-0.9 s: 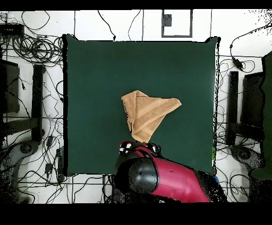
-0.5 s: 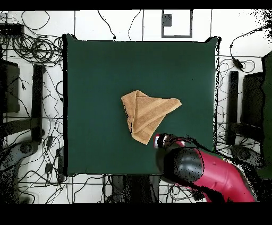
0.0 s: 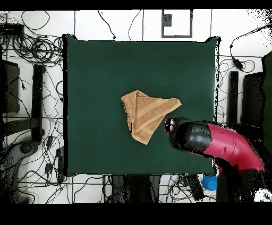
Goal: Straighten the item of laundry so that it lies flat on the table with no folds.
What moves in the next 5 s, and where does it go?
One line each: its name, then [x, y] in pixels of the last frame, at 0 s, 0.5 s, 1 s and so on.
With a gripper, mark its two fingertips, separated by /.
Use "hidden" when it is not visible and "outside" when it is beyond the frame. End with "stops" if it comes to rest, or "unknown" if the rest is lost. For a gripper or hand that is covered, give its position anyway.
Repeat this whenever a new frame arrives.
gripper: [173, 121]/[183, 123] [167, 116]/[176, 116] [162, 112]/[170, 111] [147, 106]/[156, 104] [133, 103]/[141, 100] [133, 100]/[141, 98] [135, 97]/[143, 95] [133, 97]/[141, 95] [134, 95]/[142, 94] [129, 94]/[137, 93] [121, 93]/[129, 92]

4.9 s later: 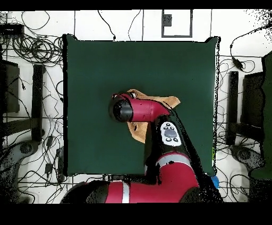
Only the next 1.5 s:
gripper: [122, 93]/[130, 92] [119, 92]/[127, 91] [118, 92]/[126, 92] [122, 92]/[122, 92]

